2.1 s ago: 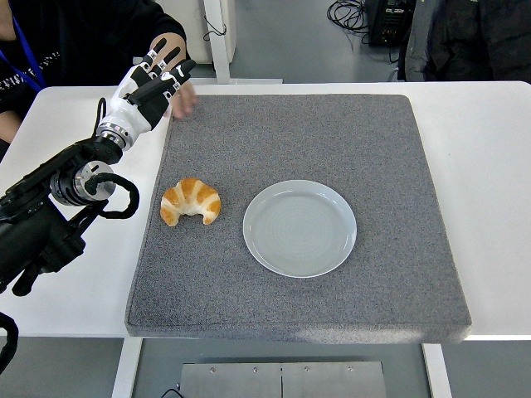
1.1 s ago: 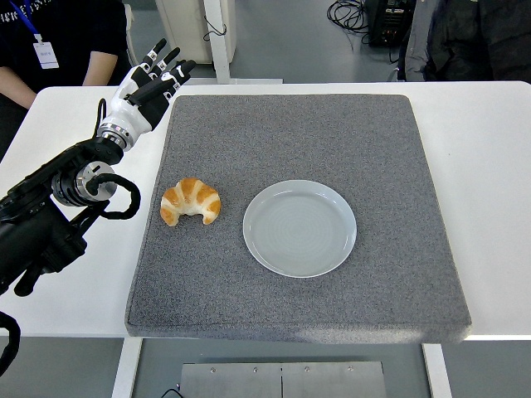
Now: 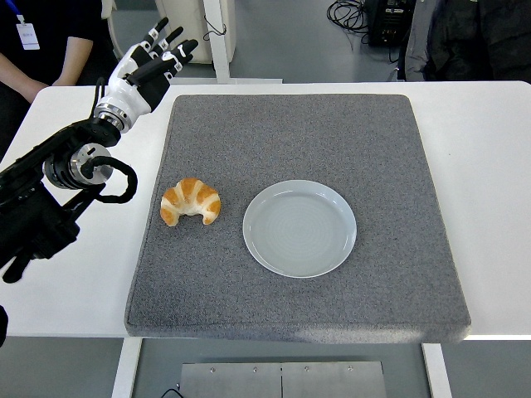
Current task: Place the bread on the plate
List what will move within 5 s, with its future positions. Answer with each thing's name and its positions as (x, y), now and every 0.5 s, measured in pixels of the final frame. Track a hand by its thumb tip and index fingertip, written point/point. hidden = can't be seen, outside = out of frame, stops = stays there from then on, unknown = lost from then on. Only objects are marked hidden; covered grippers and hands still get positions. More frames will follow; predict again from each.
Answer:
croissant bread: (191, 200) (191, 200) (191, 200) (191, 200) (191, 200) (191, 200) (192, 201) (191, 191) (189, 169) (172, 91) (188, 41)
robot hand: (197, 42)/(188, 41) (207, 57)/(193, 46) (210, 124)/(202, 77) (186, 189)/(204, 115) (198, 213)/(214, 144) (203, 220)/(220, 152) (205, 218)/(222, 154) (206, 206)/(222, 155) (204, 179)/(217, 152) (190, 103)/(204, 76) (208, 54)/(224, 26)

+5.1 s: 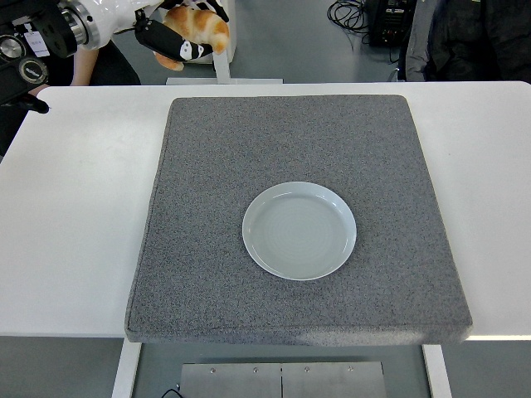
croissant bread: (191, 35) (295, 78) (342, 157) (314, 215) (301, 222) (297, 224) (298, 222) (304, 222) stops
robot hand: (212, 49)/(227, 20) (313, 93)/(333, 67) (357, 173)/(379, 153) (327, 230)/(349, 212) (314, 236)/(335, 219) (311, 238)/(333, 218) (309, 239)/(337, 204) (312, 201)/(339, 145) (298, 103)/(301, 55) (243, 46)/(230, 23) (207, 44)/(195, 37)

